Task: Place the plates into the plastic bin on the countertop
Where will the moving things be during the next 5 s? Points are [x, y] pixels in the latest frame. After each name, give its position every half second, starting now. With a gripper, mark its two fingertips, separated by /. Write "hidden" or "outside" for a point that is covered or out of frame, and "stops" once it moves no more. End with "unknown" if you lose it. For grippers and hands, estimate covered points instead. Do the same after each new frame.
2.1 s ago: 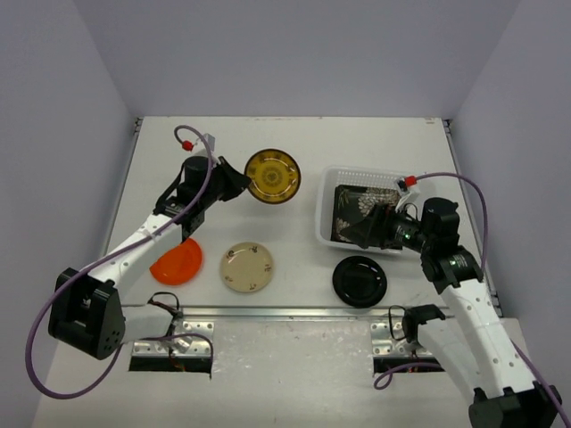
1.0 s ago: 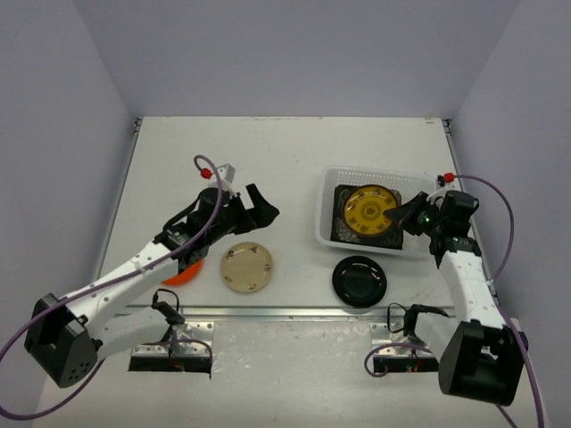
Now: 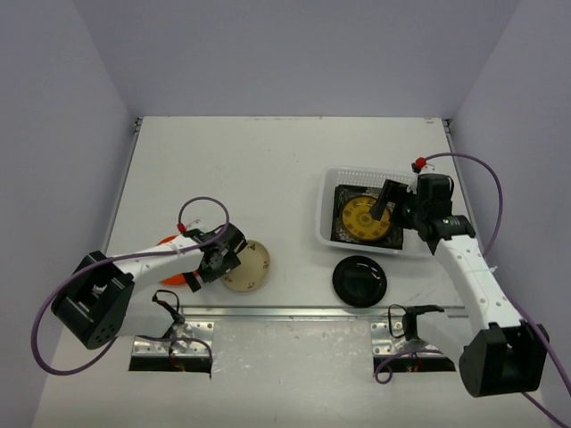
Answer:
cream plate: [245, 266] [255, 265] [262, 263] [272, 254] [287, 254] [300, 261] [302, 258] [330, 226] [368, 206] [368, 215] [368, 215]
robot's left gripper: [200, 284]/[228, 270] [212, 276]/[239, 265] [233, 263]/[241, 260] [243, 263]/[244, 263] [266, 255]/[266, 255] [276, 255]/[276, 255] [271, 231]/[283, 231] [245, 217]/[268, 213] [268, 261]/[291, 264] [309, 274]/[333, 279] [333, 275]/[345, 276]
robot's right gripper: [371, 210]/[400, 217] [364, 212]/[391, 215] [361, 212]/[387, 214] [352, 215]/[374, 212] [327, 231]/[340, 232] [319, 245]/[320, 245] [321, 243]/[321, 243] [367, 211]/[367, 211] [385, 199]/[395, 207] [387, 196]/[411, 208] [378, 204]/[400, 211]

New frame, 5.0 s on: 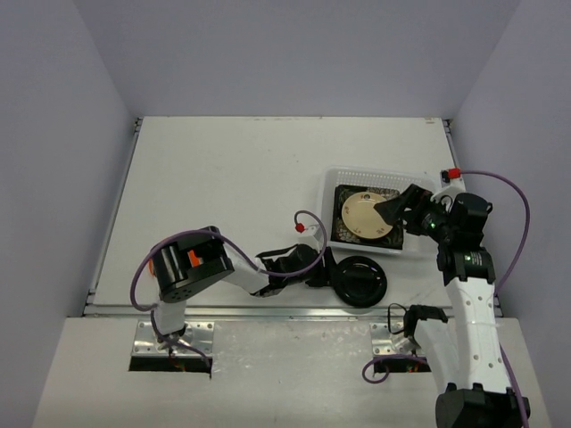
round black plate: [360, 281] [360, 284] [348, 278] [345, 236] [360, 210] [367, 214] stops
orange plate: [176, 259] [176, 259] [176, 259] [176, 259] [176, 259] [176, 259] [176, 259] [176, 259] [175, 260] [212, 237] [284, 191]
robot's left gripper: [334, 275]/[344, 276] [338, 275]/[338, 275] [323, 269]/[323, 269] [313, 214]/[313, 214] [339, 196]/[341, 196] [319, 177]/[350, 178] [169, 170]/[199, 153] [134, 200]/[167, 183] [146, 211]/[179, 197] stops
robot's right gripper: [377, 205]/[399, 212] [377, 207]/[400, 213] [376, 208]/[398, 213] [390, 195]/[415, 198] [389, 200]/[415, 204] [385, 202]/[410, 205] [338, 219]/[356, 223] [236, 251]/[258, 247] [191, 249]/[202, 249] [199, 257]/[199, 257] [285, 194]/[285, 194]

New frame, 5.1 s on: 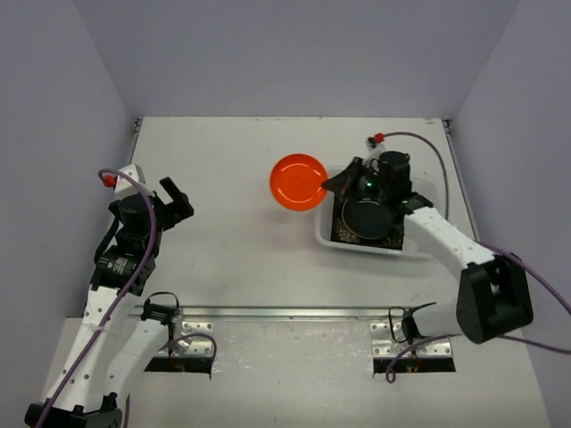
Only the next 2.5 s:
orange plate: [299, 182] [372, 205] [370, 213] stops
robot's left gripper: [150, 208]/[183, 196] [153, 207]/[185, 196] [155, 207]/[188, 197] [160, 209]/[194, 201] [155, 208]/[190, 203] [149, 207]/[184, 201]
robot's right gripper: [323, 184]/[323, 184] [399, 215]/[400, 216] [385, 211]/[405, 225] [374, 215]/[405, 214] [391, 226]/[426, 224] [394, 230]/[429, 228]

